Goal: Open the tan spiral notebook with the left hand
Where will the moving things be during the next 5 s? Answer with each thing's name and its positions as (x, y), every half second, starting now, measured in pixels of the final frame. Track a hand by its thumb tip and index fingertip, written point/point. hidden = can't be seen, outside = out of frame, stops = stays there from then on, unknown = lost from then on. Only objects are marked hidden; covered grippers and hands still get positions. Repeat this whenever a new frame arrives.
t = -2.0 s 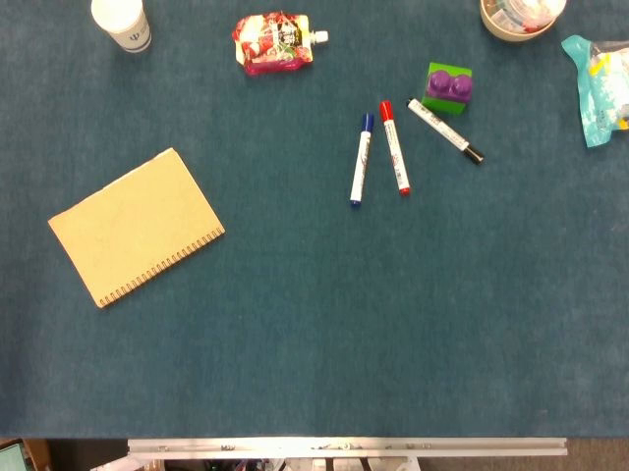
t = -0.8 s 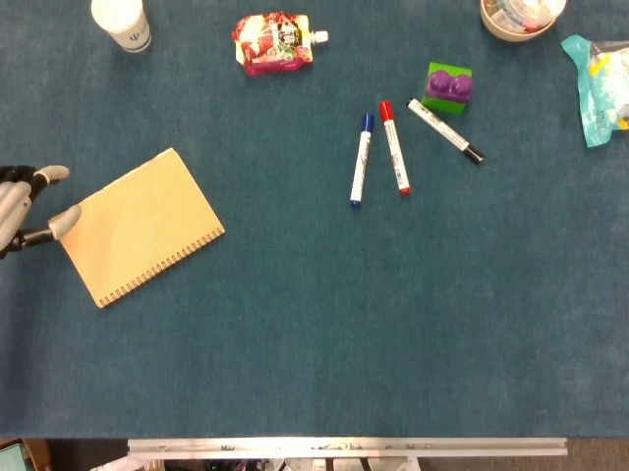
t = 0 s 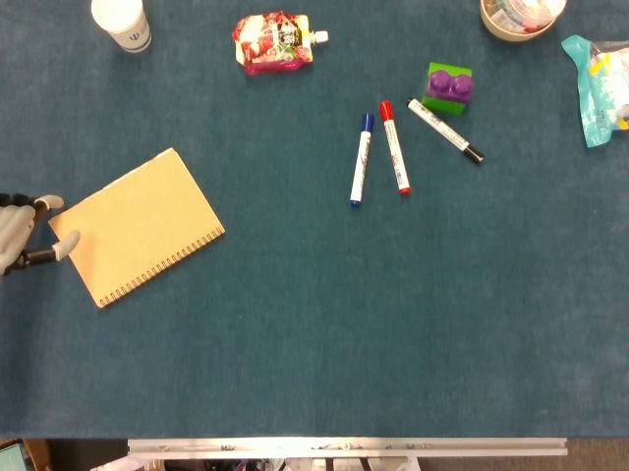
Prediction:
tan spiral notebook: (137, 227) (145, 237) (176, 250) (193, 253) (195, 253) (195, 253) (195, 253) (195, 253) (184, 257) (166, 263) (164, 264)
left five-fingered robot hand: (78, 234)/(61, 204) (86, 263)/(71, 233) (115, 307)/(106, 276) (130, 295)/(126, 261) (144, 247)/(144, 207) (218, 251)/(227, 210) (256, 270)/(262, 234) (265, 267)/(266, 234) (244, 258)/(241, 223) (209, 255)/(207, 217) (130, 266)/(178, 213)

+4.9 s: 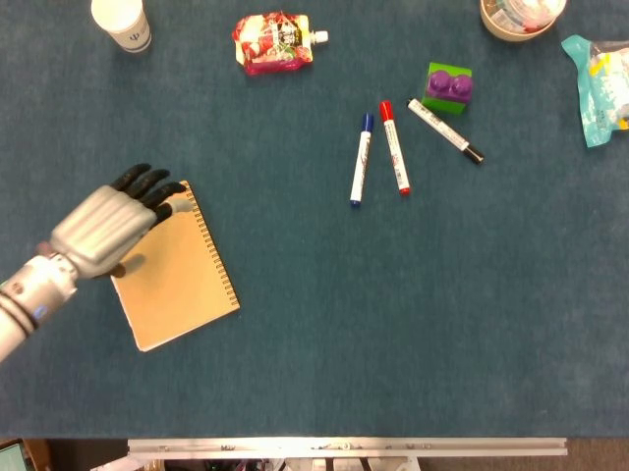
tan spiral notebook: (164, 264) (164, 264) (164, 264) (164, 264) (170, 261) (183, 252) (197, 242) (200, 239) (184, 243) (124, 253) (95, 273)
left five-fingered robot hand: (143, 258)/(191, 206) (97, 287)/(143, 232) (97, 306)/(144, 258) (105, 301)/(152, 253) (121, 296)/(166, 248) (145, 288)/(185, 241) (168, 276)/(205, 234) (182, 267)/(213, 239) (168, 267)/(188, 255) (106, 267)/(125, 260) (140, 277)/(150, 279)

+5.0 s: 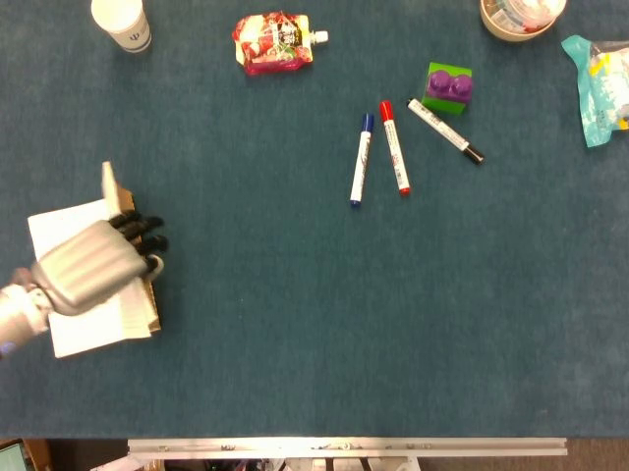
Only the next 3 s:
tan spiral notebook: (95, 273) (143, 281) (158, 282) (168, 285) stops
left five-fingered robot hand: (140, 277)/(150, 279) (215, 297)/(228, 297) (247, 300)/(275, 291) (269, 300)/(311, 282) (259, 278)/(307, 246) (117, 244)/(145, 188) outside

